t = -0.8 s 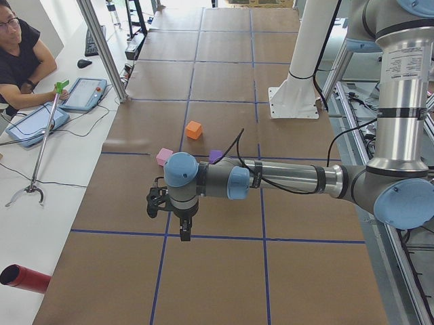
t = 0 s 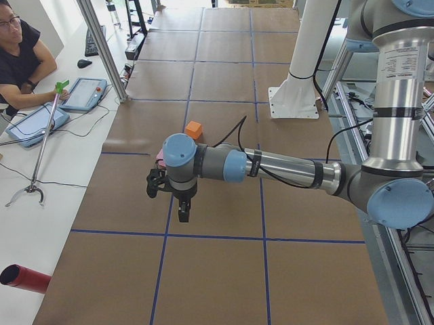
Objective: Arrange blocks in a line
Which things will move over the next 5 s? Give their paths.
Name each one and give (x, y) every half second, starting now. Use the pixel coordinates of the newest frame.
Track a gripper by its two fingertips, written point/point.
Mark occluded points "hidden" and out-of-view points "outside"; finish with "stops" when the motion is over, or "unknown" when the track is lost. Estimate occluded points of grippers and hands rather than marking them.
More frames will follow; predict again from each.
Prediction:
black robot gripper: (184, 221)/(184, 215) (178, 169)/(174, 165) (175, 138)/(169, 134) (178, 136)/(172, 133) (182, 135)/(177, 131) (188, 134)/(183, 130) (189, 135)/(185, 132) (188, 138)/(185, 134) (188, 138)/(184, 134) (186, 137)/(182, 133) (183, 136)/(178, 132)

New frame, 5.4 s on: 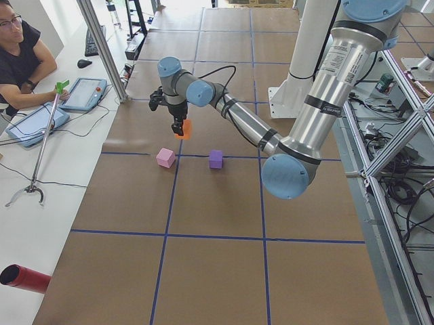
orange cube: (183, 129) (184, 141) (186, 154) (188, 156) (190, 157) stops
black robot gripper: (180, 135)/(176, 131) (182, 148)/(177, 143) (183, 160)/(179, 156) (184, 161)/(180, 157) (185, 161)/(182, 157) (186, 161)/(183, 157) (173, 150)/(169, 146) (173, 169)/(171, 165) (181, 206)/(181, 201) (188, 243)/(191, 237) (190, 253)/(194, 246)

